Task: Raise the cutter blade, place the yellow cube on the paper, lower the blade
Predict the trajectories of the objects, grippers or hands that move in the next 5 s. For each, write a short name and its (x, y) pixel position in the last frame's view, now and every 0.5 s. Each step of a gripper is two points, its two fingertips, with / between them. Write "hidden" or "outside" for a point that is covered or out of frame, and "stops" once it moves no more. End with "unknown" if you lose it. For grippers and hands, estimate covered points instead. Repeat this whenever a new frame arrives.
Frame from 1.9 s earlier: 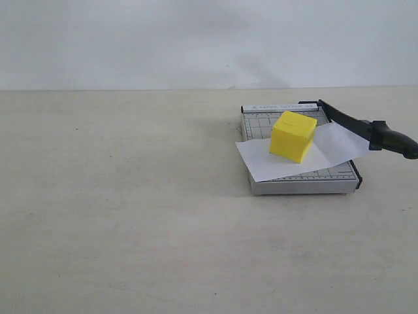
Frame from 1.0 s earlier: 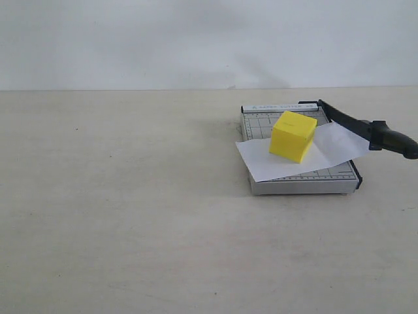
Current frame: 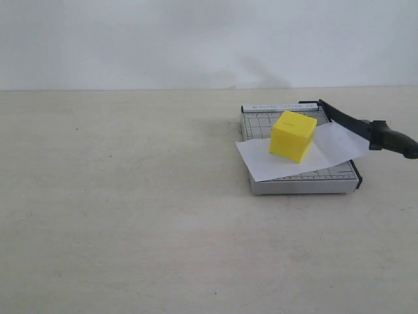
black paper cutter blade arm: (374, 132) (374, 132) (374, 132) (374, 132) (374, 132) (374, 132) (374, 132) (374, 132) (374, 133) (371, 149) (369, 164)
robot's right gripper: outside outside outside outside outside (375, 75)/outside (390, 121)/outside (380, 145)/(412, 141) (389, 148)/(406, 145) (384, 182)/(400, 181) (379, 200)/(394, 200)

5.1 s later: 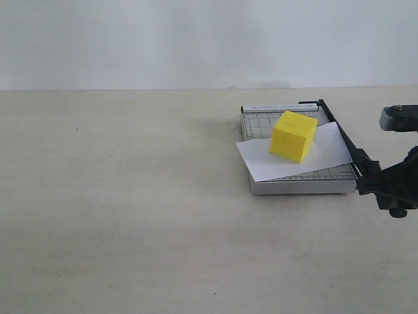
robot's right gripper: (379, 202)/(394, 201) (379, 201)/(394, 201) (367, 201)/(406, 198) (387, 134)/(396, 133) outside outside outside outside outside outside outside

